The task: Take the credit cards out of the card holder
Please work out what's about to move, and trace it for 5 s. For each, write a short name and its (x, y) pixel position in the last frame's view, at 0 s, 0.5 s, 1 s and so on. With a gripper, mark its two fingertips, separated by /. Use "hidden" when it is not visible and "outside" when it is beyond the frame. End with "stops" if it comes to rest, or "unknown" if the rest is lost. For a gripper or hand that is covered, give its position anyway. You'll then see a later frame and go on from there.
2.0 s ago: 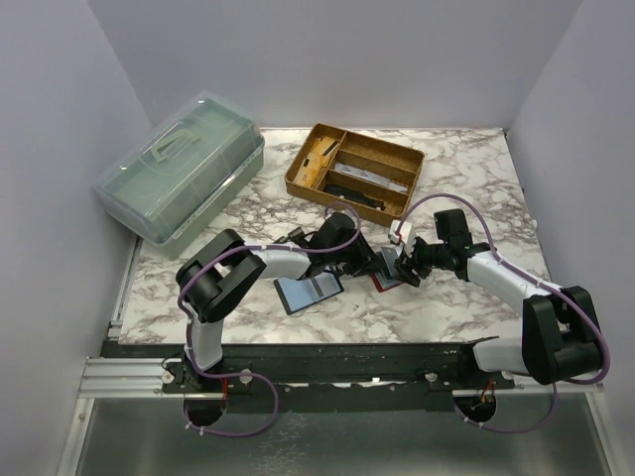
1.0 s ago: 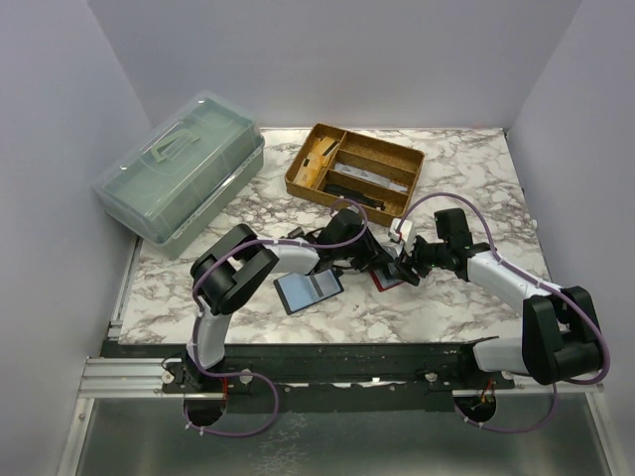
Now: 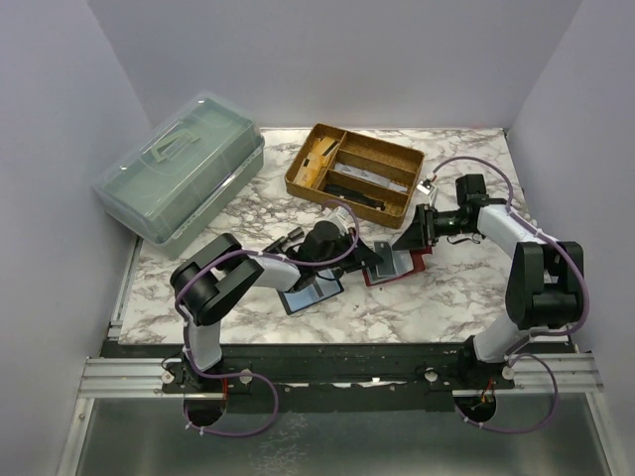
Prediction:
red card holder: (393, 265) (395, 260) (398, 261) (396, 262) (394, 262) (400, 255) (405, 247) (404, 246) (404, 244) (406, 240) (408, 236)
black credit card: (383, 260) (385, 254) (388, 256) (386, 257) (384, 258) (388, 252) (391, 246) (392, 243) (394, 240) (397, 237) (399, 234)
left gripper: (383, 259)/(381, 262) (384, 253)/(382, 257) (385, 249)/(383, 254) (387, 254)/(384, 258) (386, 258)/(384, 261) (388, 252)/(386, 255) (389, 246)/(388, 249) (392, 244)/(391, 247) (394, 241)/(393, 244) (396, 238)/(395, 241) (398, 235)/(397, 238)
right gripper: (392, 246)/(395, 249) (390, 249)/(393, 252) (383, 255)/(386, 259) (389, 258)/(393, 262) (397, 254)/(400, 257) (399, 246)/(402, 249) (402, 239)/(404, 242) (403, 238)/(405, 241) (404, 236)/(406, 239) (405, 234)/(407, 237) (407, 231)/(408, 234)

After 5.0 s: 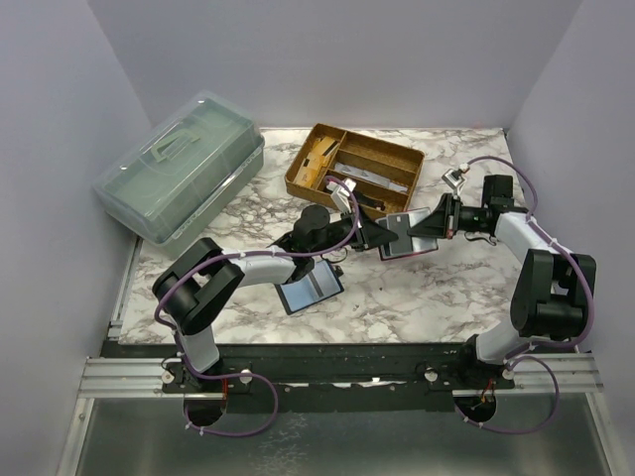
red card holder: (408, 236) (408, 239) (408, 241) (407, 241) (409, 242) (408, 243) (407, 244) (409, 241) (409, 240) (402, 251) (394, 263)
black credit card: (399, 234) (398, 237) (399, 239) (393, 239) (393, 240) (398, 238) (401, 236) (401, 237) (399, 239) (389, 250) (384, 261)
left gripper: (398, 235)/(397, 238) (396, 238)/(395, 241) (393, 239)/(392, 242) (386, 239)/(385, 241) (386, 240)/(385, 242) (391, 238)/(390, 241) (395, 236)/(394, 239) (396, 237)/(395, 239) (394, 241)/(393, 244) (383, 249)/(382, 252) (380, 260)/(379, 263)

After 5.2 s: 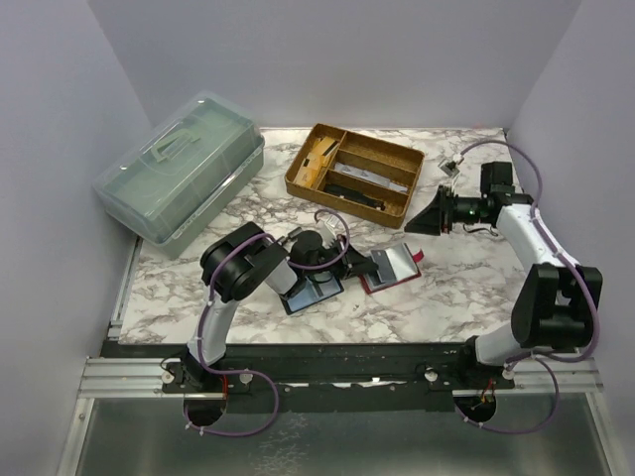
red card holder: (390, 269) (396, 270) (397, 270) (397, 270) (398, 268) (401, 265) stops
black credit card: (382, 266) (386, 268) (387, 268) (388, 268) (390, 266) (394, 263) (395, 262) (394, 260) stops
left gripper: (379, 266)/(378, 269) (381, 270)/(380, 273) (381, 270)/(380, 273) (382, 270)/(381, 273) (381, 270)/(380, 273) (378, 270)/(378, 273) (376, 267)/(375, 271) (379, 259)/(377, 264) (385, 256)/(383, 260) stops
right gripper: (404, 228)/(406, 231) (392, 254)/(395, 257) (389, 261)/(392, 263) (388, 263)/(392, 266) (391, 260)/(394, 263) (399, 257)/(401, 260) (401, 256)/(403, 259) stops

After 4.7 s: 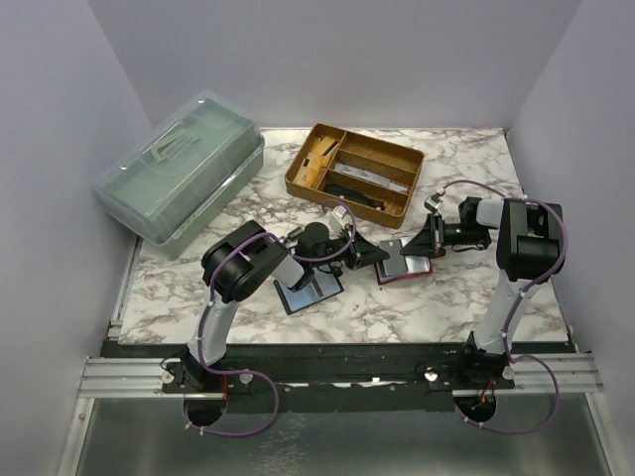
red card holder: (403, 263) (399, 264) (396, 265) (400, 260) (402, 255) (405, 250) (408, 243) (411, 234) stops
black credit card: (392, 258) (389, 259) (387, 259) (391, 254) (394, 250) (396, 247) (398, 240) (401, 231) stops
left gripper: (390, 255)/(389, 258) (386, 256)/(385, 259) (384, 256)/(383, 259) (388, 251)/(387, 254) (389, 246)/(387, 251) (381, 243)/(376, 255) (381, 242)/(373, 256) (387, 240)/(382, 253) (391, 238)/(387, 250) (392, 239)/(389, 247) (392, 239)/(390, 244)
right gripper: (399, 252)/(401, 255) (398, 252)/(400, 257) (397, 252)/(400, 258) (398, 249)/(400, 253) (400, 245)/(402, 249) (403, 241)/(404, 244) (407, 235)/(408, 238) (409, 226)/(410, 229) stops

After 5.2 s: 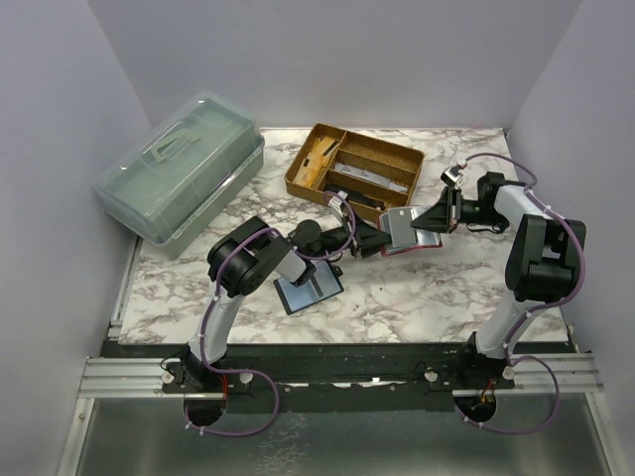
red card holder: (410, 230) (408, 232) (403, 234) (396, 231) (392, 230) (395, 229) (397, 232) (400, 234) (404, 232) (394, 240) (385, 250)
black credit card: (402, 228) (400, 230) (398, 232) (391, 230) (387, 228) (390, 227) (392, 230) (395, 232) (396, 231) (405, 234) (410, 236)
left gripper: (392, 237)/(390, 242) (391, 238)/(389, 242) (387, 240)/(386, 242) (379, 237)/(378, 240) (375, 235)/(374, 238) (378, 236)/(377, 239) (381, 238)/(380, 241) (384, 239)/(383, 243) (384, 238)/(383, 242) (378, 247)/(377, 250) (369, 255)/(368, 258)

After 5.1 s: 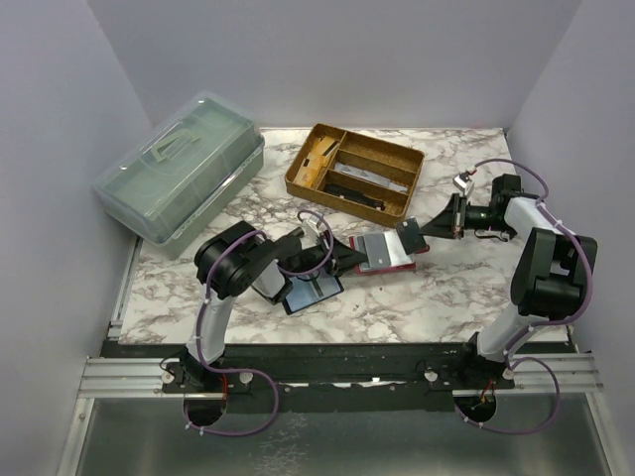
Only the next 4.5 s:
red card holder: (383, 252) (378, 260) (377, 260) (377, 260) (377, 262) (378, 261) (379, 259) (381, 273) stops
black credit card: (411, 236) (410, 215) (396, 192) (375, 192) (370, 199) stops
left gripper: (367, 257)/(366, 260) (363, 264)/(362, 267) (362, 265)/(361, 268) (362, 265)/(361, 268) (362, 266)/(361, 269) (363, 265)/(362, 268) (364, 264)/(363, 267) (367, 276)/(366, 279) stops
right gripper: (419, 230)/(420, 232) (417, 209)/(418, 211) (403, 185)/(404, 187) (380, 185)/(382, 187) (372, 193)/(376, 195) (374, 178)/(382, 179) (382, 216)/(381, 227) (387, 255)/(387, 267) (388, 257)/(387, 267) (378, 261)/(381, 265)

